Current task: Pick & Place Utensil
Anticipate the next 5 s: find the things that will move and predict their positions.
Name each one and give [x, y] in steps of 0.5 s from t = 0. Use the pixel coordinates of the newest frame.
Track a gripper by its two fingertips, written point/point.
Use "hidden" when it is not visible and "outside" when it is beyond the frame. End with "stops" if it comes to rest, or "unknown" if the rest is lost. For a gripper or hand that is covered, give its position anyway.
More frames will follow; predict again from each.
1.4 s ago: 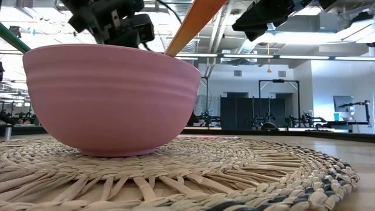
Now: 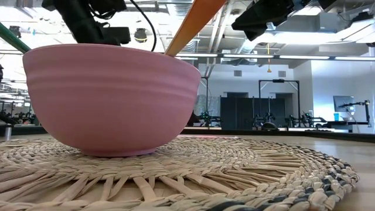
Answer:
robot's left gripper: [122, 86]/[123, 86] [122, 90]/[122, 91] [118, 95]/[118, 95] [114, 100]/[114, 101] [115, 100]/[115, 100] [129, 92]/[129, 92] [133, 74]/[133, 74] [124, 67]/[124, 67] [119, 85]/[119, 85] [130, 82]/[129, 81] [140, 79]/[141, 76]

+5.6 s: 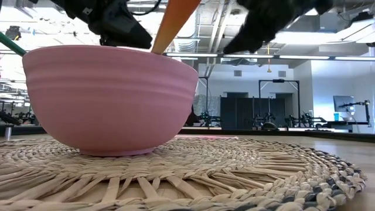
pink plastic knife: [198, 137] [198, 137] [198, 137] [198, 137] [202, 124] [207, 102] [213, 81] [215, 71] [214, 68] [212, 67] [210, 66]
robot's left gripper: [152, 49]/[153, 44] [155, 43]/[155, 37] [154, 45]/[154, 40] [154, 45]/[154, 40] [154, 45]/[154, 40] [155, 44]/[155, 39] [176, 56]/[176, 53] [190, 66]/[190, 63] [191, 75]/[192, 74] stops
robot's right gripper: [224, 49]/[223, 50] [215, 104]/[216, 103] [213, 135]/[215, 132] [210, 138]/[211, 137] [217, 136]/[217, 136] [222, 113]/[222, 113] [219, 80]/[219, 80] [225, 65]/[225, 65] [224, 64]/[224, 64] [221, 63]/[221, 63] [220, 63]/[220, 63]

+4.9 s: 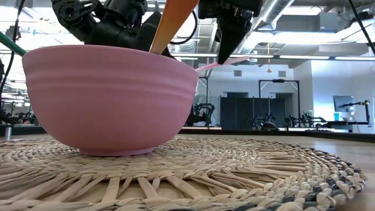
pink plastic knife: [211, 66] [204, 67] [189, 44] [156, 16] [125, 13] [131, 30] hidden hidden hidden hidden hidden
robot's left gripper: [191, 75]/[191, 75] [192, 74]/[192, 74] [193, 64]/[193, 64] outside outside outside [170, 34]/[170, 34] [168, 36]/[168, 35] [168, 37]/[168, 37] [169, 40]/[169, 40] [168, 44]/[169, 41]
robot's right gripper: [220, 63]/[220, 63] [217, 63]/[216, 64] [226, 36]/[226, 33] [250, 36]/[250, 37] [247, 44]/[248, 45] [246, 43]/[247, 44] [246, 43]/[247, 44] [221, 39]/[222, 41] [200, 19]/[200, 19] [188, 14]/[188, 14] [186, 16]/[186, 16]

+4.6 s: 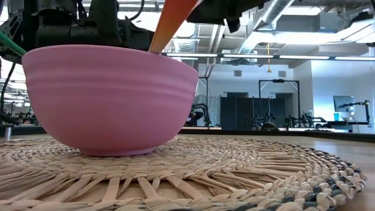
robot's left gripper: [168, 41]/[169, 40] [168, 44]/[169, 41] [166, 33]/[167, 29] [160, 16]/[160, 16] [143, 6]/[143, 6] outside outside [99, 16]/[99, 15] [103, 30]/[102, 29] stops
robot's right gripper: [187, 17]/[187, 17] [186, 16]/[186, 16] [195, 4]/[195, 4] outside outside outside [293, 1]/[293, 1] [304, 13]/[304, 13] [303, 20]/[303, 20] [299, 34]/[299, 34] [298, 42]/[298, 42]

